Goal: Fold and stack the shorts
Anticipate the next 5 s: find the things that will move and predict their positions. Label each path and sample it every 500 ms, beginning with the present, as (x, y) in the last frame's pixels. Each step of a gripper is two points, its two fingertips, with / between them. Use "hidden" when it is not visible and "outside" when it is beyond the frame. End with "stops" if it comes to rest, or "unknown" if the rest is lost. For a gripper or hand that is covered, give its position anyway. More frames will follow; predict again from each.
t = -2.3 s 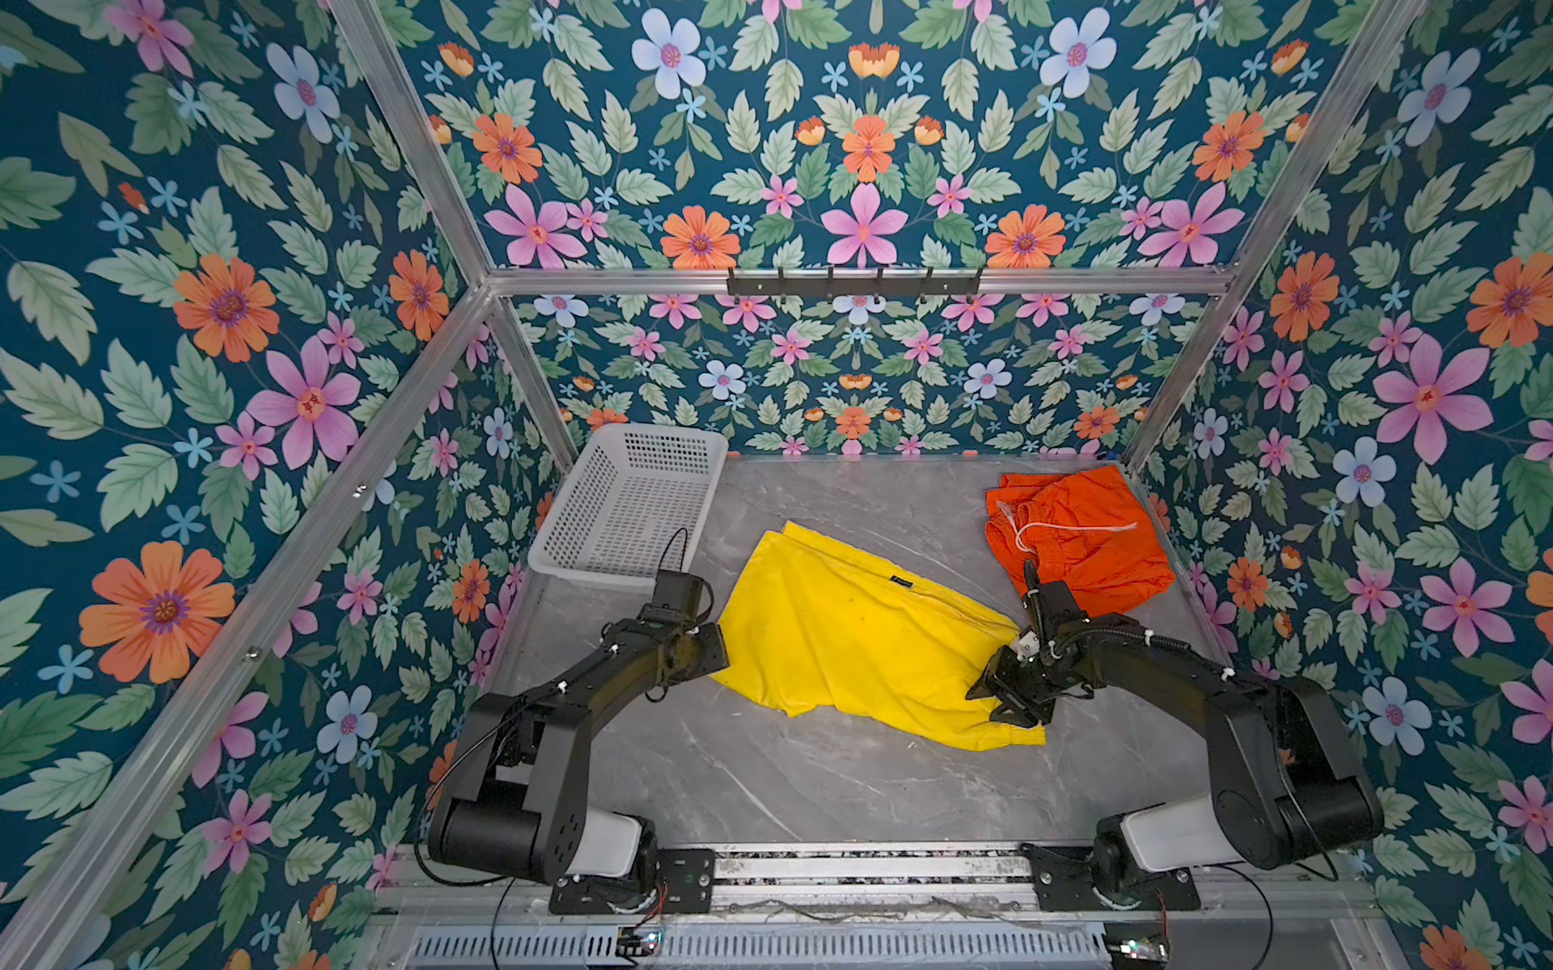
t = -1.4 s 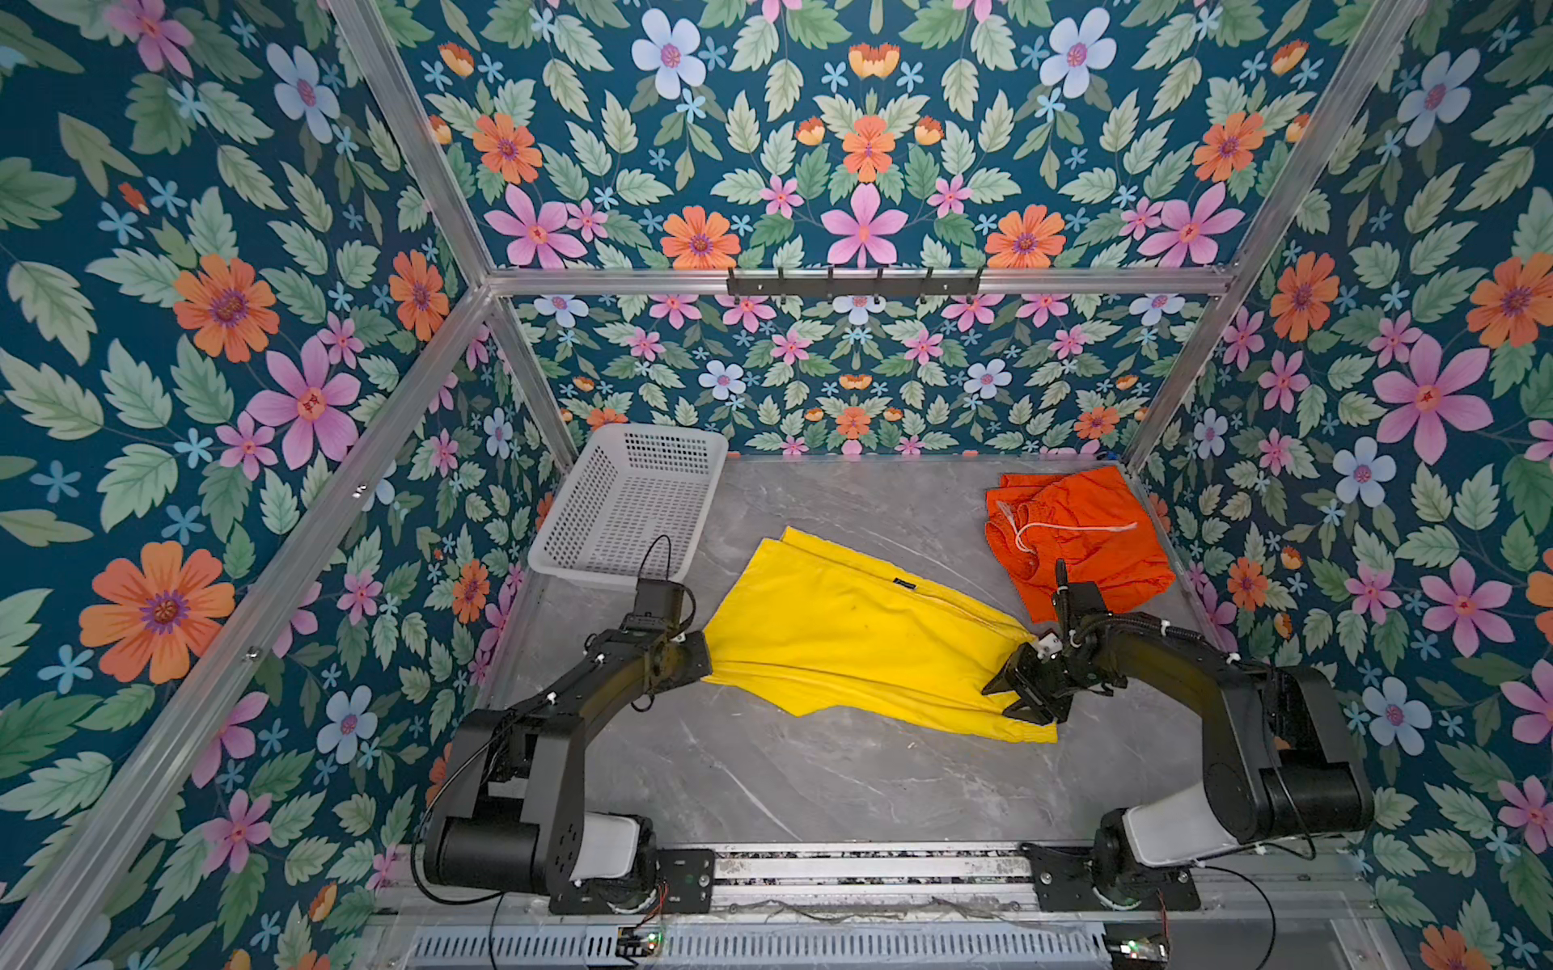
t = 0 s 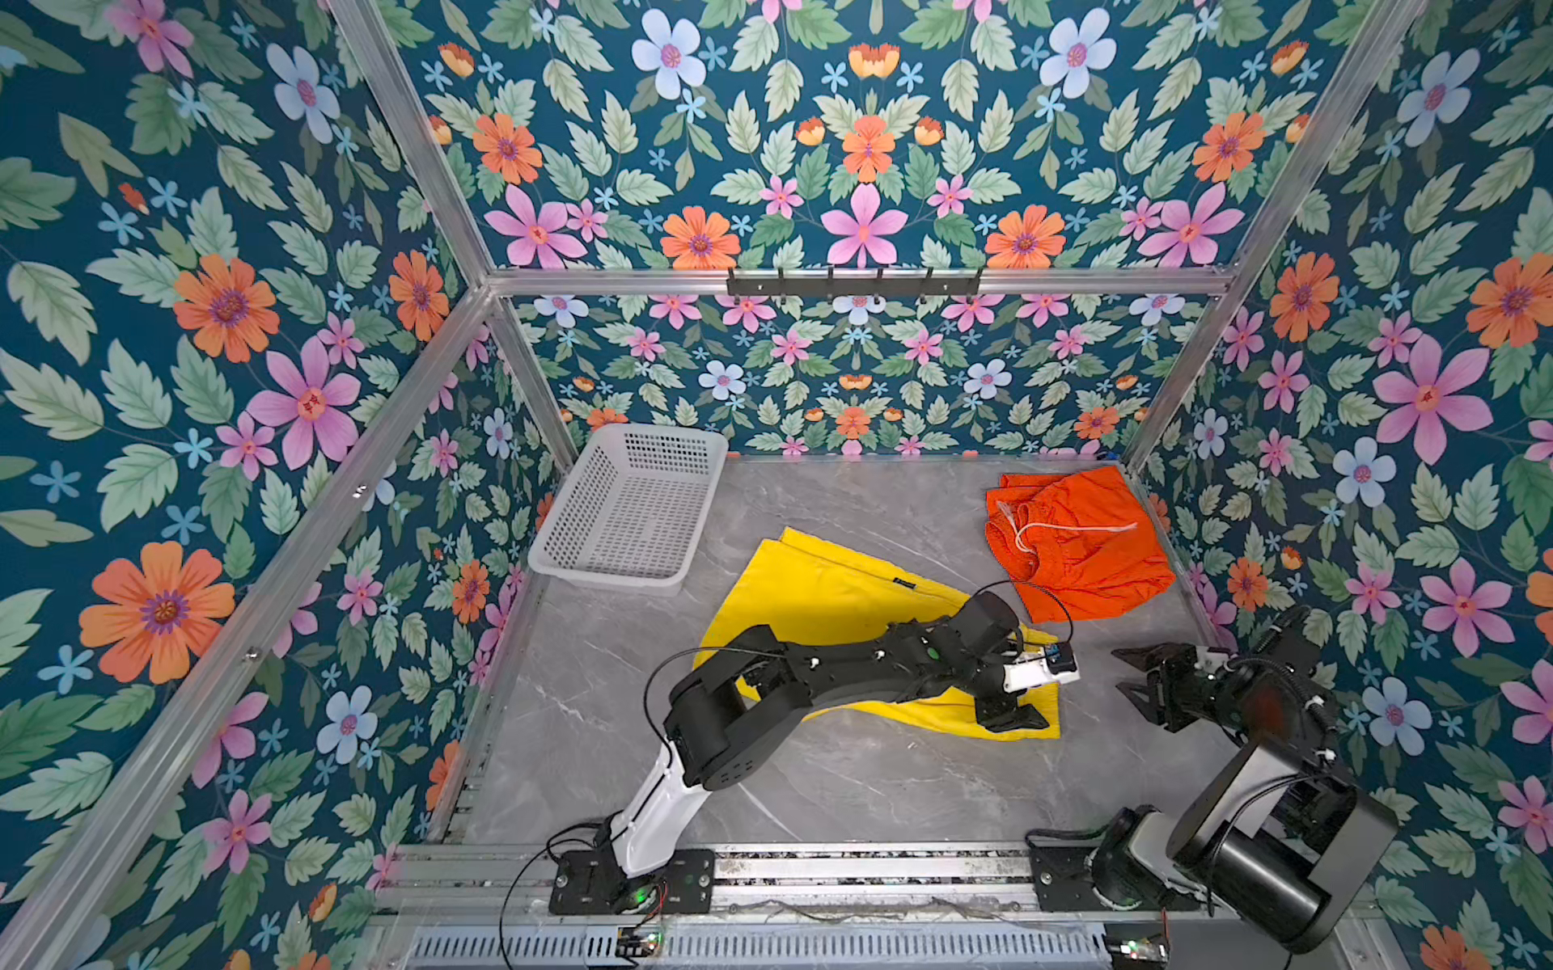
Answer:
yellow shorts: (859, 635) (859, 635) (861, 633) (866, 633) (901, 634) (935, 635) (942, 630) (922, 623) (907, 626) (894, 632) (886, 635)
robot's left gripper: (1038, 686)/(1045, 724) (1029, 707)/(1033, 734) (1035, 691)/(1040, 708) (1043, 691)/(1048, 707) (1047, 679)/(1057, 717) (897, 568)/(925, 579) (799, 605)/(827, 601) (812, 625)/(823, 623) (817, 621)/(826, 619) (817, 620)/(826, 618) (779, 605)/(809, 596)
robot's right gripper: (1113, 651)/(1117, 681) (1106, 663)/(1109, 694) (1076, 670)/(1078, 703) (1049, 667)/(1049, 700) (1033, 670)/(1034, 680) (1083, 629)/(1088, 635) (1061, 574)/(1069, 577) (1003, 556)/(1012, 555) (931, 572)/(939, 571) (877, 600)/(885, 599) (827, 590)/(858, 592)

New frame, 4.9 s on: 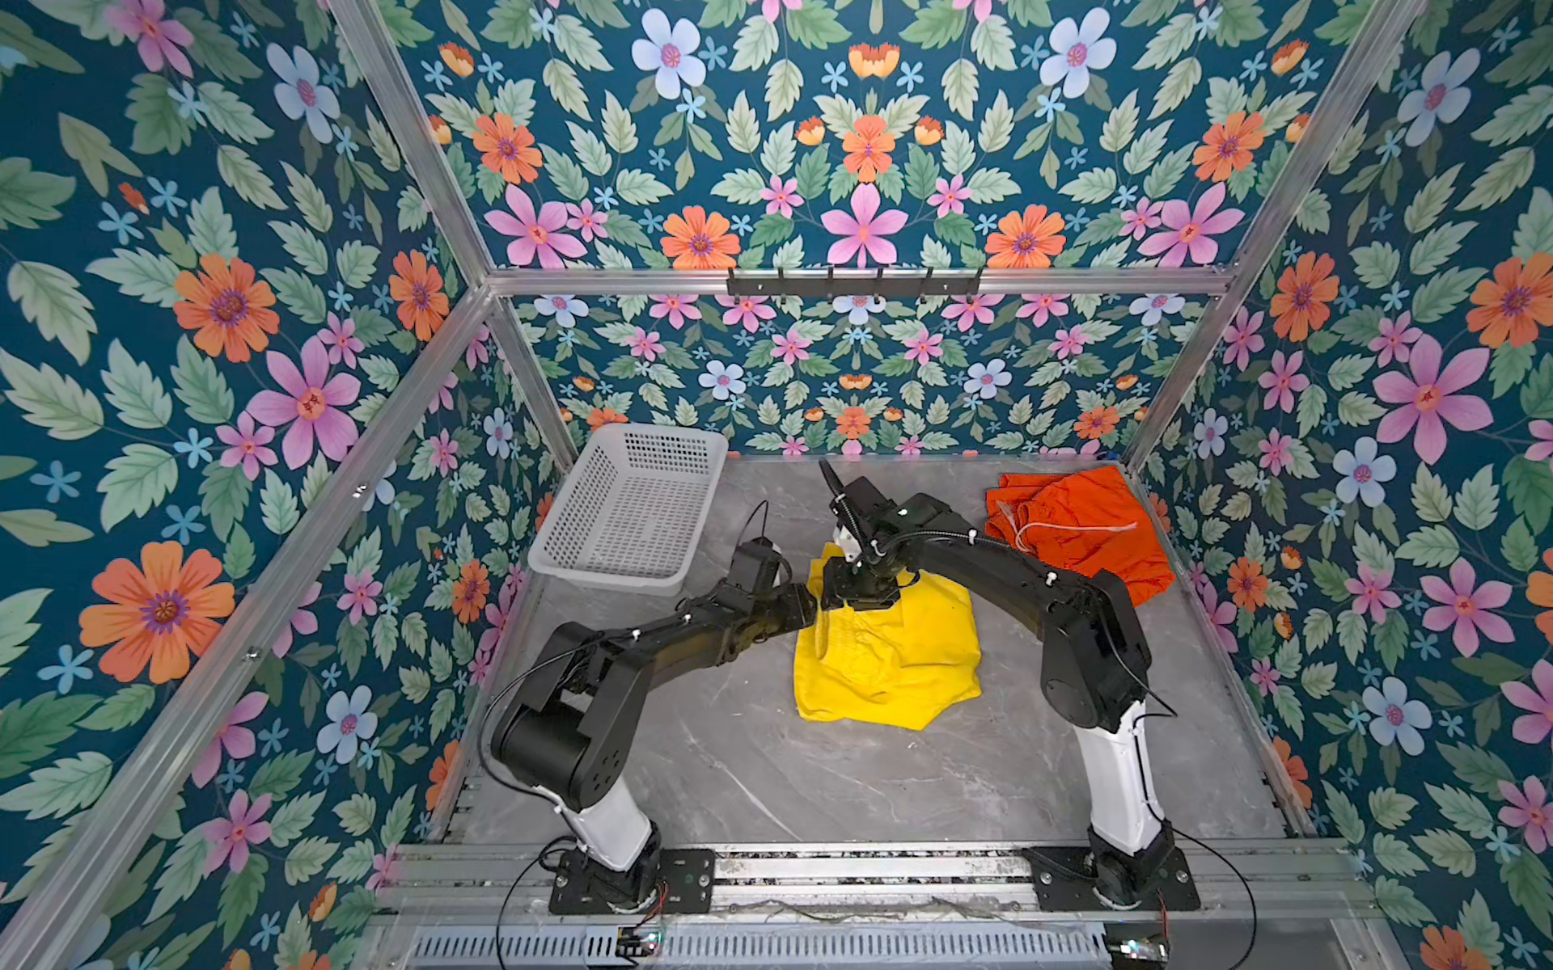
yellow shorts: (886, 635) (886, 635) (886, 635) (888, 632) (892, 627) (910, 600) (962, 550) (1022, 508) (1066, 502) (1076, 519) (1079, 521)
robot's left gripper: (789, 612)/(815, 604) (790, 623)/(823, 610) (804, 634)/(836, 622) (816, 630)/(841, 622) (826, 622)/(844, 616) (850, 600)/(854, 598) (891, 542)/(895, 540) (960, 499)/(964, 498) (1008, 495)/(1011, 493) (1013, 513)/(1017, 512) (982, 515)/(997, 509)
robot's right gripper: (824, 604)/(854, 605) (943, 595)/(975, 612) (959, 621)/(983, 641) (939, 618)/(955, 635) (930, 618)/(936, 625) (945, 583)/(946, 584) (999, 524)/(1001, 525) (1071, 473)/(1073, 474) (1116, 468)/(1117, 469) (1119, 490)/(1121, 491) (1123, 496)/(1124, 497)

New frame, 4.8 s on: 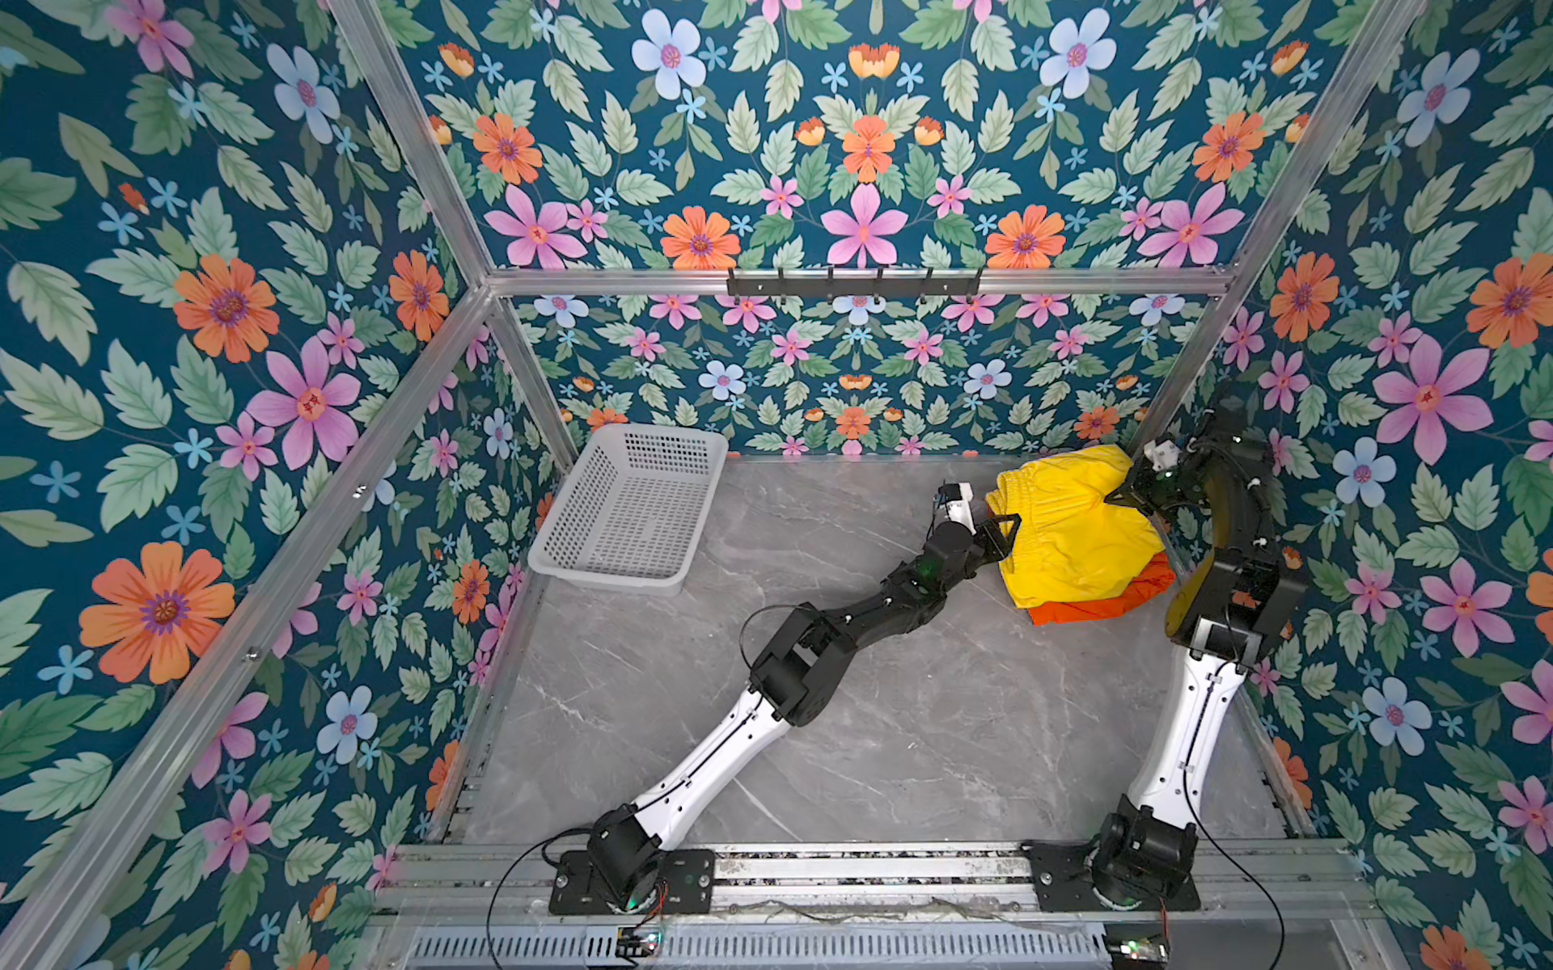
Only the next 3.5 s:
robot's left gripper: (1002, 517)/(1013, 513) (968, 514)/(984, 509) (923, 510)/(943, 507) (859, 550)/(882, 547) (777, 535)/(810, 528) (608, 591)/(671, 570) (601, 617)/(661, 604) (596, 596)/(656, 582)
robot's right gripper: (1112, 498)/(1114, 499) (1117, 482)/(1139, 497) (1137, 451)/(1176, 467) (1108, 494)/(1139, 511) (1111, 468)/(1158, 492) (1071, 548)/(1125, 565) (1033, 592)/(1085, 600) (1028, 597)/(1084, 601)

